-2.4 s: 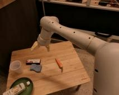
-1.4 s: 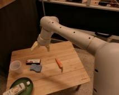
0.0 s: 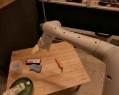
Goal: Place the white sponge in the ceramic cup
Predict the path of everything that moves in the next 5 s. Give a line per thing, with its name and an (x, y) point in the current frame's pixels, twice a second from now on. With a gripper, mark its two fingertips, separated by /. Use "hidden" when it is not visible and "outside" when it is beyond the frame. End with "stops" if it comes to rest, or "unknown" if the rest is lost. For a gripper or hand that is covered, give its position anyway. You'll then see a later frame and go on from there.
robot's right gripper: (46, 52)/(33, 56) (44, 53)/(34, 62) (43, 54)/(34, 63) (39, 56)/(31, 66) (36, 60)/(29, 69) (34, 64)/(27, 73) (36, 65)/(29, 75) (37, 67)/(30, 76) (37, 67)/(30, 76) (38, 66)/(31, 74) (38, 65)/(31, 74)

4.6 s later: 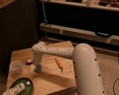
blue sponge: (36, 68) (36, 68) (36, 68) (36, 68) (36, 68) (35, 69) (34, 75) (34, 76) stops
robot's right gripper: (38, 65)/(31, 74) (38, 65)/(31, 74) (37, 65)/(31, 74) (37, 65)/(30, 74) (36, 65)/(30, 74) (36, 66)/(30, 73) (35, 67)/(30, 73) (35, 67)/(30, 74) (37, 63)/(29, 72) (36, 63)/(28, 74) (37, 65)/(29, 75)

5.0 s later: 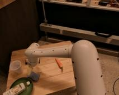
robot's right gripper: (37, 65)/(29, 75) (38, 65)/(30, 75) (37, 66)/(30, 77) (36, 67)/(28, 79) (36, 67)/(29, 78) (38, 64)/(30, 72) (38, 61)/(30, 70) (38, 60)/(30, 69) (39, 60)/(31, 70) (39, 65)/(31, 76) (37, 67)/(30, 79)

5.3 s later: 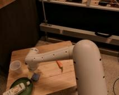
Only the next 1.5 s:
robot's right gripper: (37, 67)/(30, 79) (35, 70)/(30, 78) (34, 71)/(31, 76) (33, 72)/(30, 77)

